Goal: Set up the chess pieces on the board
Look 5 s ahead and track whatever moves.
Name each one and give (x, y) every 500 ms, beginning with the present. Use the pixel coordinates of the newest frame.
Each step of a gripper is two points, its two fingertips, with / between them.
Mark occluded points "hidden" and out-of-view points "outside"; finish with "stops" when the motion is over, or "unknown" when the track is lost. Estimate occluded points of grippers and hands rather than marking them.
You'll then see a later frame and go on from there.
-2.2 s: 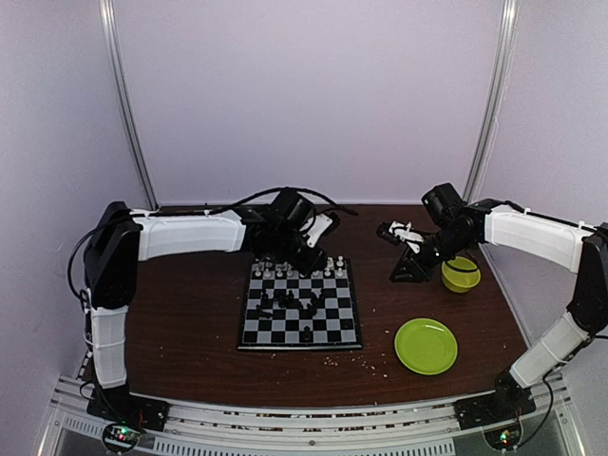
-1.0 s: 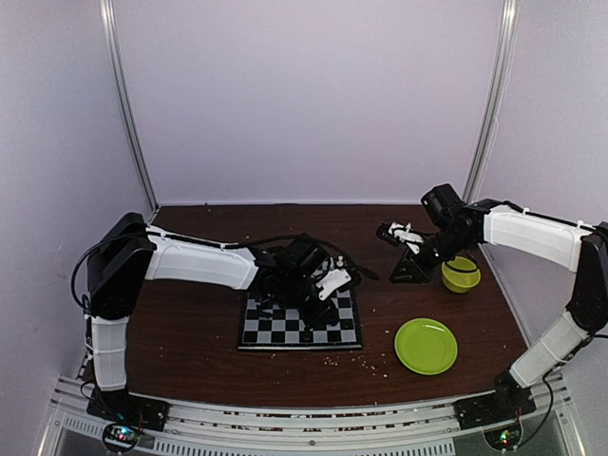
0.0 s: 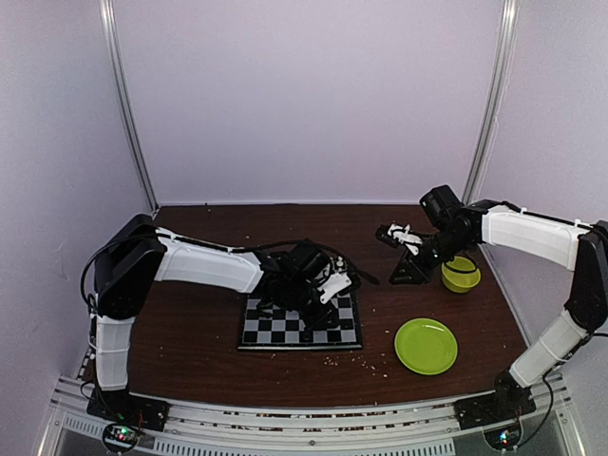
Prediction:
black rook: hidden hidden (321, 297) (321, 297) (321, 297) (321, 297) (321, 297) (321, 296) (326, 297) (336, 309) (345, 324)
left gripper: (329, 325)/(337, 319) (331, 304)/(339, 298) (318, 284)/(326, 278) (316, 293)/(325, 288) (316, 294)/(325, 289) (316, 294)/(325, 290) (317, 295)/(325, 290) (318, 296)/(324, 292) (323, 298)/(329, 294) (333, 310)/(339, 306) (342, 324)/(348, 320)

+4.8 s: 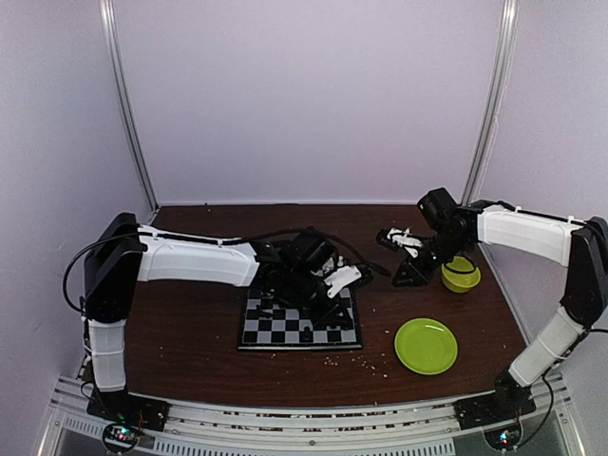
left gripper: (341, 321)/(347, 317) (344, 329)/(350, 325) (345, 332)/(351, 328) (345, 332)/(351, 328) (345, 332)/(351, 328) (344, 334)/(353, 329) (340, 318)/(349, 312) (292, 230)/(299, 224) (241, 232)/(247, 225) (233, 223)/(239, 217) (233, 223)/(239, 217)
right gripper: (391, 281)/(395, 286) (391, 282)/(395, 287) (391, 282)/(395, 287) (391, 282)/(395, 287) (391, 282)/(395, 287) (391, 282)/(395, 287) (391, 283)/(395, 288) (384, 263)/(389, 268) (336, 262)/(341, 266) (309, 280)/(315, 284) (307, 292)/(315, 295)

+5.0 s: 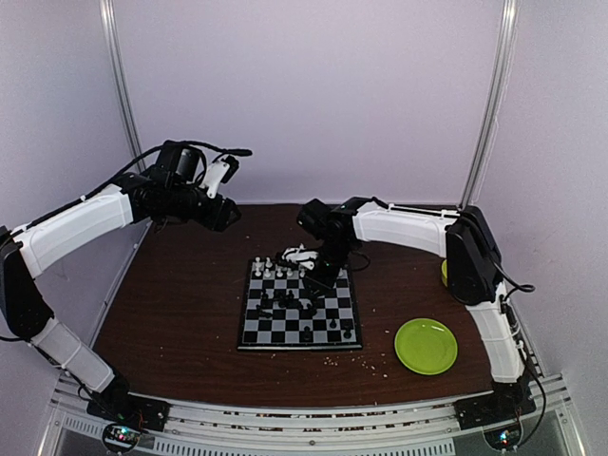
black knight: (313, 297) (313, 297) (314, 300) (321, 313) (328, 326) (332, 333) stops
right gripper: (307, 292)/(315, 295) (308, 293)/(315, 296) (311, 296)/(317, 299) (318, 309)/(324, 312) (325, 322)/(330, 325) (328, 329)/(334, 331) (329, 330)/(335, 333) (329, 330)/(335, 333) (330, 331)/(335, 333) (329, 330)/(337, 333) (327, 324)/(336, 328)

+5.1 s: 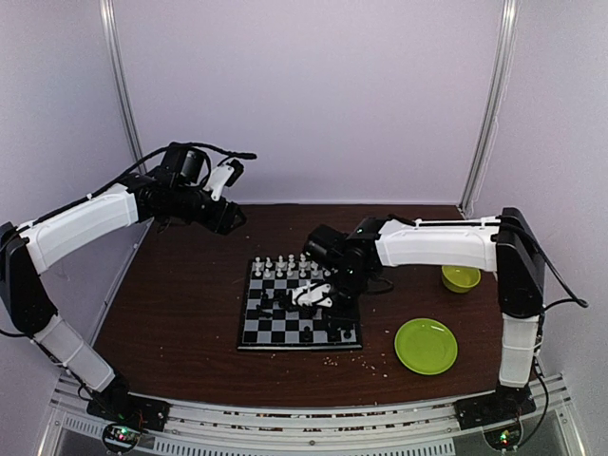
black pawn: hidden (314, 303) (314, 303) (314, 303) (317, 300) (326, 300) (320, 313) (319, 321) stops
right gripper: (327, 321)/(335, 325) (315, 291)/(322, 295) (311, 295)/(318, 299) (312, 299)/(316, 302) (314, 296)/(319, 299) (323, 296)/(327, 299) (318, 309)/(322, 312) (316, 317)/(322, 320) (314, 317)/(322, 320) (304, 307)/(312, 310) (300, 308)/(308, 312)

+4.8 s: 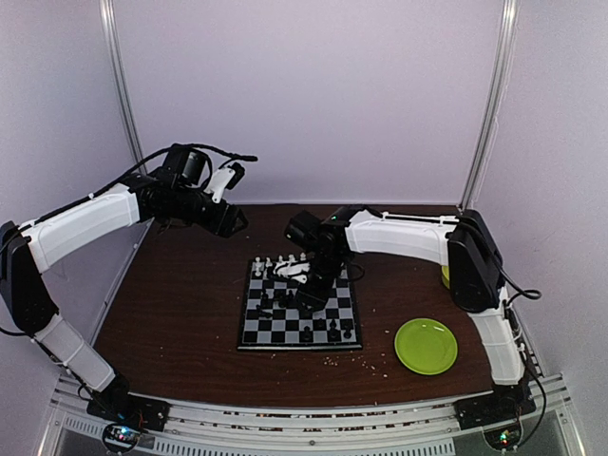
black bishop: (306, 312) (306, 312) (306, 312) (315, 308) (320, 305) (319, 303) (320, 301) (322, 300) (324, 296) (334, 278) (345, 269)
left gripper: (241, 229)/(248, 222) (241, 229)/(248, 222) (242, 229)/(249, 223) (243, 230)/(250, 224) (243, 230)/(250, 224) (244, 231)/(251, 224) (244, 231)/(251, 225) (245, 231)/(251, 225) (247, 231)/(253, 225) (257, 230)/(262, 224) (279, 229)/(283, 224)
right gripper: (299, 308)/(308, 312) (300, 310)/(309, 313) (302, 309)/(308, 312) (312, 306)/(317, 308) (317, 303)/(323, 306) (316, 301)/(322, 304) (318, 300)/(323, 302) (319, 298)/(325, 301) (322, 294)/(327, 297) (332, 277)/(336, 281) (343, 268)/(347, 272)

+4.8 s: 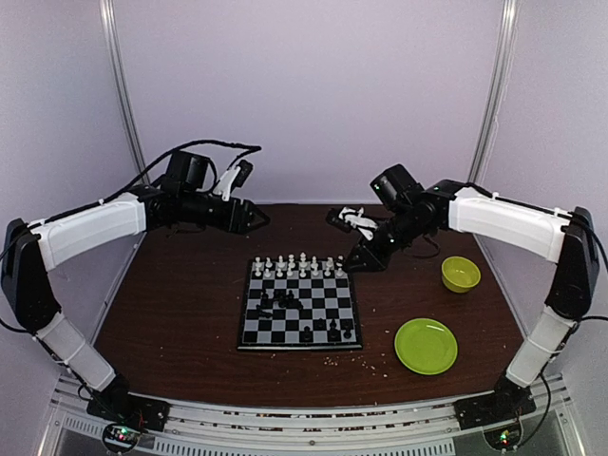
black bishop: (345, 268) (345, 270) (347, 269) (347, 265) (347, 264) (333, 263) (309, 313) (312, 325) (319, 331) stops
left gripper: (265, 224)/(270, 219) (306, 240)/(309, 234) (336, 253)/(337, 245) (342, 261)/(343, 254) (345, 264)/(345, 259) (332, 265)/(333, 261) (306, 314)/(311, 310) (309, 325)/(314, 322) (315, 331)/(321, 328) stops
right gripper: (343, 267)/(347, 271) (344, 270)/(347, 274) (345, 269)/(348, 273) (346, 265)/(349, 269) (348, 264)/(350, 272) (366, 256)/(369, 264) (370, 253)/(373, 259) (370, 255)/(373, 261) (370, 258)/(373, 263) stops

